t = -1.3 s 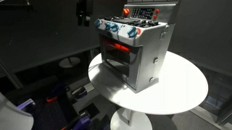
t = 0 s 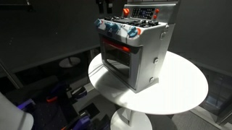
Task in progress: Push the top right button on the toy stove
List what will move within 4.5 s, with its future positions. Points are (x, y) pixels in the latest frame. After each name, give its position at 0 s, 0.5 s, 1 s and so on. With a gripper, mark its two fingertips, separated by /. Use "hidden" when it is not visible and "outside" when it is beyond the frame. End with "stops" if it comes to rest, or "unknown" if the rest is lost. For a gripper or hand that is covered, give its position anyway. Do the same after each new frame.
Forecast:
black robot gripper: (101, 13)/(109, 13) (119, 9)/(127, 9) (136, 9)/(144, 9) (147, 8)/(155, 8) (153, 10)/(162, 10) (152, 12)/(161, 12) (152, 15)/(160, 14) (144, 13)/(152, 12) outside outside

